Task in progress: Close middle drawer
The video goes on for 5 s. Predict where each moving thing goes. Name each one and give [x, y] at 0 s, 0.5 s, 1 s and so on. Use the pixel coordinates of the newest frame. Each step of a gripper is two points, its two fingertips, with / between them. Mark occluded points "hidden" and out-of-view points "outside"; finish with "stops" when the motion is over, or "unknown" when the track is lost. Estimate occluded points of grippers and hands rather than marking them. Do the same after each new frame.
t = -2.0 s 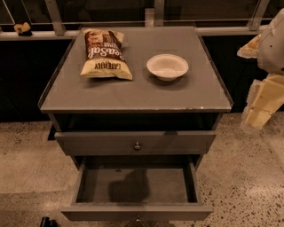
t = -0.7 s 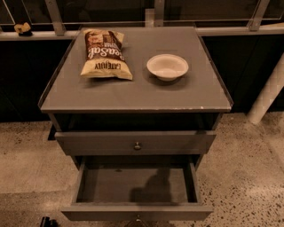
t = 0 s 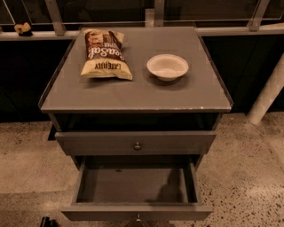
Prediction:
robot gripper: outside outside outside outside outside outside [260, 185]/[271, 225] [247, 192]/[258, 225] [246, 199]/[256, 225] [245, 205]/[254, 225] [237, 212]/[245, 225]

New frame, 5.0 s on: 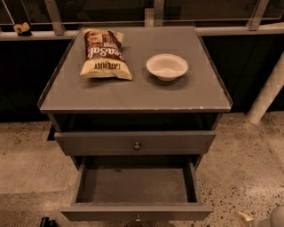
grey drawer with metal knob: [137, 190] [137, 190] [137, 190] [137, 190] [137, 190] [137, 190] [137, 190] [137, 184] [137, 175] stops
robot gripper: [237, 212]/[245, 225] [228, 213]/[236, 225] [222, 215]/[230, 225] [218, 218]/[225, 225] [213, 222]/[220, 225] [205, 218]/[210, 225] [197, 216]/[201, 225] [194, 208]/[197, 225] [190, 194]/[193, 225] stops

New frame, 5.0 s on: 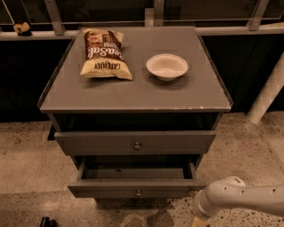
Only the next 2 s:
grey drawer with metal knob: [137, 173] [138, 169] [138, 164] [138, 162] [138, 160]
robot gripper: [191, 192]/[194, 225] [190, 188]/[192, 225] [189, 183]/[189, 223] [187, 180]/[187, 218] [185, 176]/[184, 213]

